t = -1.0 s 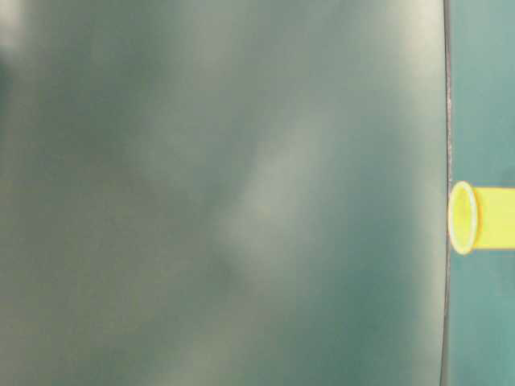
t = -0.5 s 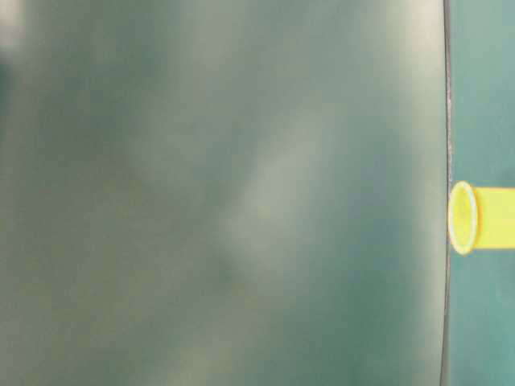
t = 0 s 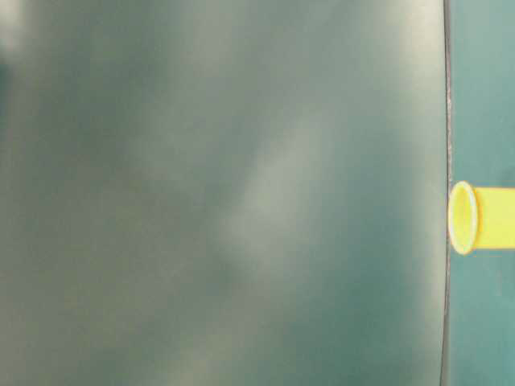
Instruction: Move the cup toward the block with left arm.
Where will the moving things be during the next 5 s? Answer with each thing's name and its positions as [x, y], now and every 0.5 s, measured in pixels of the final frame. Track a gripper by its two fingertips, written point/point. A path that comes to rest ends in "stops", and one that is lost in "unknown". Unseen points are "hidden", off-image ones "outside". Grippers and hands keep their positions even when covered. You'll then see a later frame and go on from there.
yellow-orange plastic cup: [494, 218] [494, 218] [494, 218] [494, 218] [494, 205] [488, 196] [428, 110] [411, 36] [422, 6] [429, 3] [427, 2]
black robot gripper: outside [369, 337]/[352, 330] [441, 290]/[430, 282] [512, 243]/[508, 235] [513, 183]/[512, 192] [513, 158]/[507, 171] [455, 63]/[444, 84] outside outside outside outside

